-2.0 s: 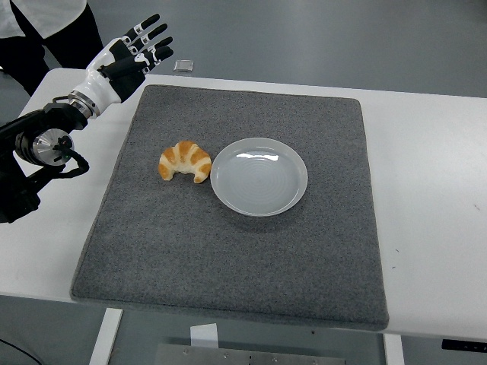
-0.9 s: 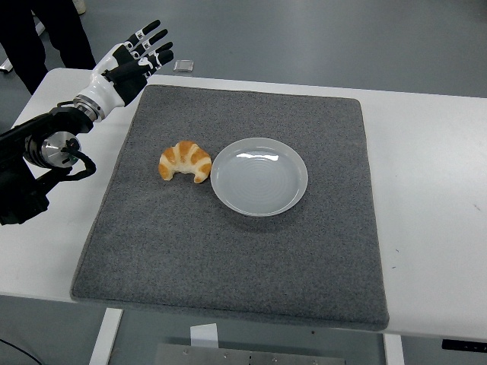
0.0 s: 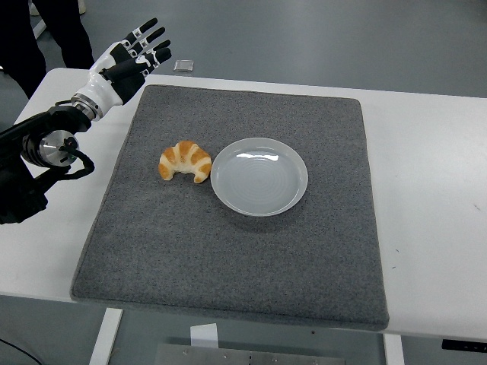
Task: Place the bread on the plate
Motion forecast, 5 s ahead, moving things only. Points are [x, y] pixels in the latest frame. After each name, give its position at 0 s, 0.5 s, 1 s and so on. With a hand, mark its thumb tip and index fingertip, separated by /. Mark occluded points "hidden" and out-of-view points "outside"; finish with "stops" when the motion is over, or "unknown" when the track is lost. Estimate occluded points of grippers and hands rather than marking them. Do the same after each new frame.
golden croissant: [185, 160] [185, 160] [185, 160] [185, 160] [185, 160] [185, 160] [185, 160] [185, 160] [185, 160] [185, 158] [185, 149]
black and white robot hand: [170, 52]/[170, 42] [164, 15]/[162, 1] [180, 50]/[185, 2] [161, 119]/[188, 62] [174, 156]/[198, 103] [185, 174]/[208, 122] [192, 177]/[209, 128] [194, 178]/[210, 130] [194, 178]/[208, 135] [192, 174]/[205, 138] [188, 158]/[197, 138]

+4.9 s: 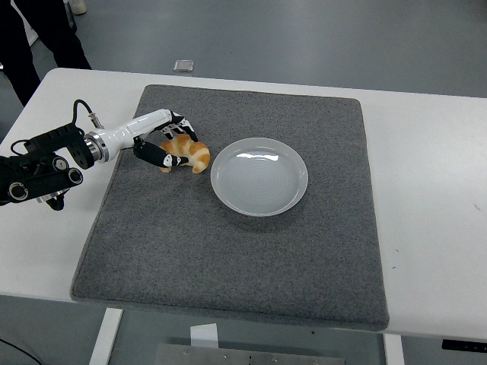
golden croissant: [185, 152] [185, 139] [139, 99] [137, 20] [217, 6] [267, 79] [271, 140] [263, 161] [256, 167] stops
black and white robot hand: [188, 160]/[197, 141] [188, 147]/[196, 128] [143, 107]/[148, 87] [141, 29]/[146, 9] [221, 12]/[232, 0] [269, 87]/[284, 72] [273, 150]/[287, 133] [265, 171]/[278, 155] [259, 176]/[271, 160] [256, 176]/[267, 160] [256, 176]/[270, 154]

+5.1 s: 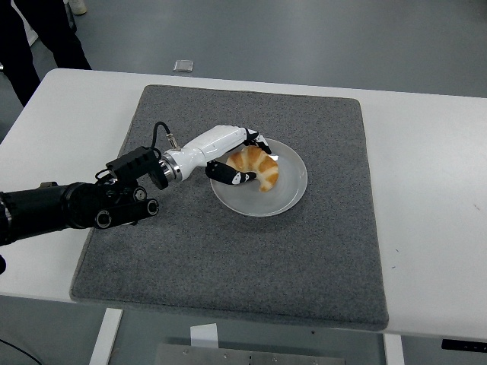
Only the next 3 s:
black and white robot hand: [256, 176]/[270, 153] [254, 179]/[275, 132] [256, 171]/[277, 111] [260, 120]/[269, 56] [229, 54]/[228, 10] [185, 24]/[183, 2] [165, 31]/[163, 16]

